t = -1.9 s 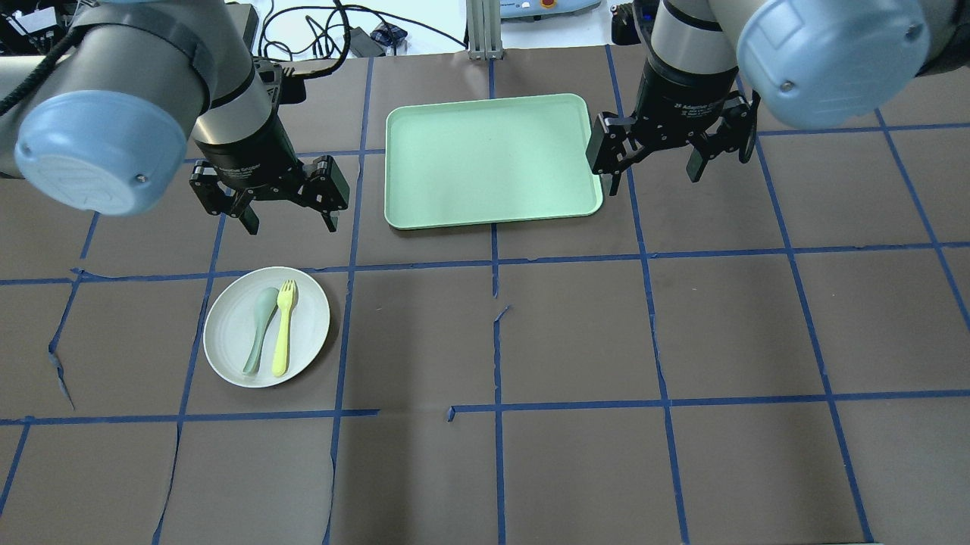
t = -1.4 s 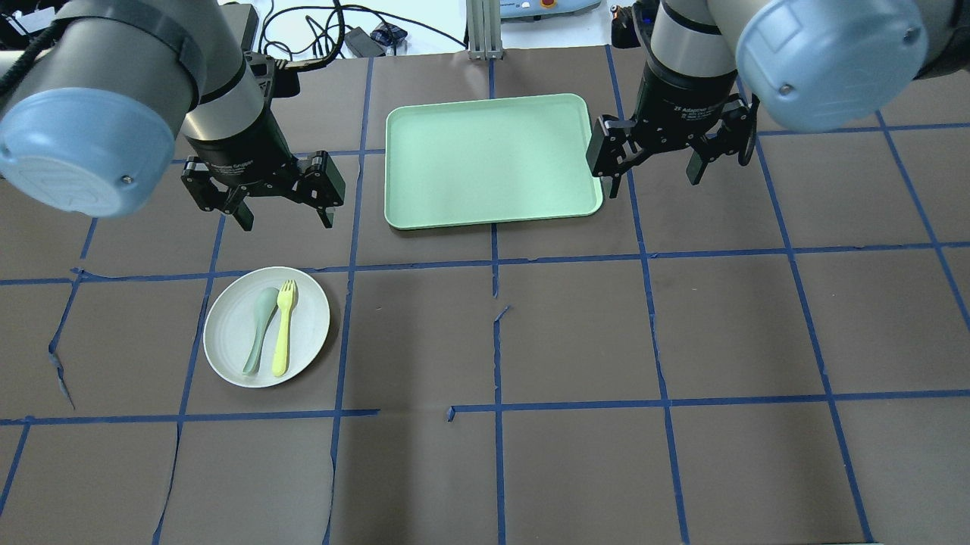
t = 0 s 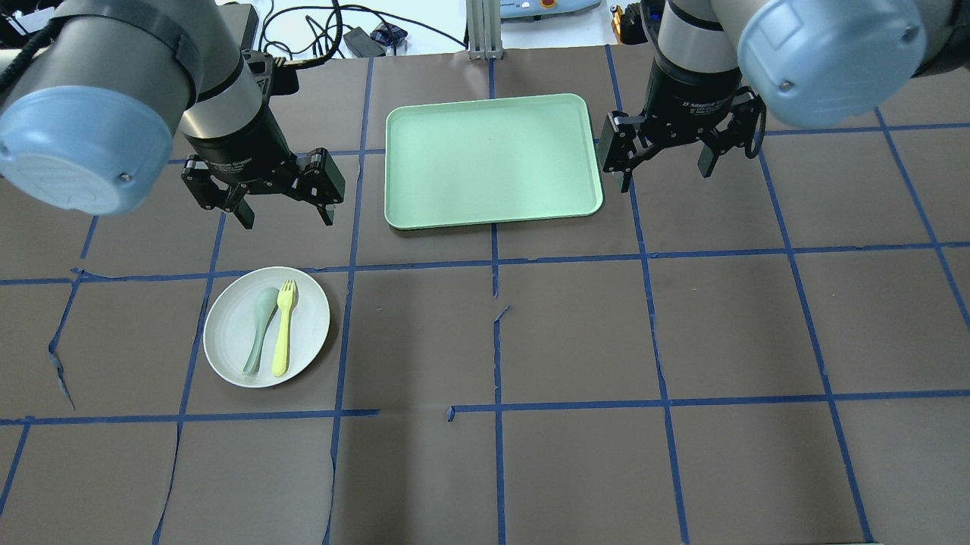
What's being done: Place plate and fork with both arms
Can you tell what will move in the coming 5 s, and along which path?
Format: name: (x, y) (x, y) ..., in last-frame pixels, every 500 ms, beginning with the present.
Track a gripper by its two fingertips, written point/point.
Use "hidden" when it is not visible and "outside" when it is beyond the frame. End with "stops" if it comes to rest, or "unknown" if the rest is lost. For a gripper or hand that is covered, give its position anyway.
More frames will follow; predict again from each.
white round plate: (267, 327) (267, 327) (267, 327) (267, 327) (267, 327) (266, 328) (264, 328) (266, 316) (284, 251) (348, 180) (439, 154)
yellow plastic fork: (283, 327) (283, 327) (283, 327) (283, 327) (283, 327) (282, 328) (280, 329) (281, 318) (299, 254) (361, 184) (448, 158)
pale green spoon: (261, 329) (261, 329) (261, 329) (261, 329) (261, 329) (259, 329) (257, 330) (258, 316) (276, 254) (338, 188) (428, 163)
robot's left gripper: (256, 224)/(328, 220) (252, 226)/(324, 221) (182, 228)/(252, 215) (135, 269)/(194, 256) (167, 320)/(214, 312) (190, 337)/(227, 332) (205, 340)/(226, 339) (212, 320)/(216, 319) (212, 262)/(214, 261) (289, 193)/(291, 192) (396, 165)/(398, 164)

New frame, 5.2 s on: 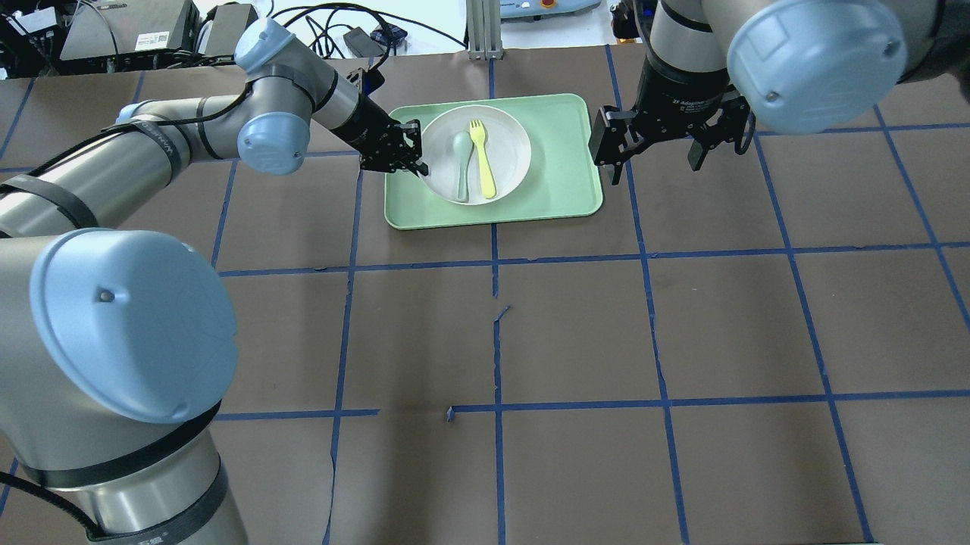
robot's left gripper: (423, 173)/(425, 172) (439, 180)/(441, 179) (404, 160)/(433, 145) (318, 147)/(364, 127) (262, 165)/(315, 156) (268, 183)/(322, 176) stops
robot's right gripper: (616, 177)/(689, 165) (614, 176)/(687, 165) (602, 162)/(671, 151) (558, 121)/(614, 115) (511, 140)/(548, 134) (493, 157)/(523, 153) (486, 173)/(515, 169) (489, 175)/(518, 170) (495, 174)/(519, 169) (489, 177)/(515, 172) (493, 183)/(512, 179)

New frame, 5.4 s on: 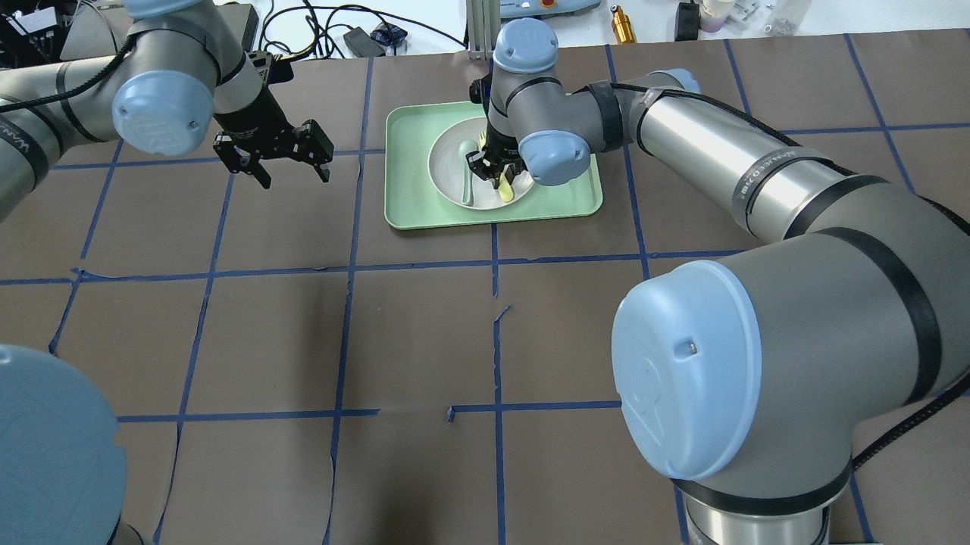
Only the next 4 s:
yellow plastic fork: (496, 168) (522, 158) (549, 148) (575, 138) (571, 146) stops
robot's left gripper: (271, 185)/(325, 178) (270, 184)/(324, 178) (271, 182)/(324, 175) (276, 191)/(328, 184) (277, 193)/(330, 186) (258, 190)/(315, 185) (259, 202)/(324, 195) (257, 222)/(330, 214) (253, 234)/(329, 228)
robot's right gripper: (498, 178)/(509, 175) (498, 158)/(510, 157) (553, 145)/(565, 145) (566, 157)/(577, 157) (556, 159)/(583, 159) (573, 149)/(627, 145) (614, 160)/(682, 151) (620, 190)/(692, 182) (615, 188)/(690, 181)

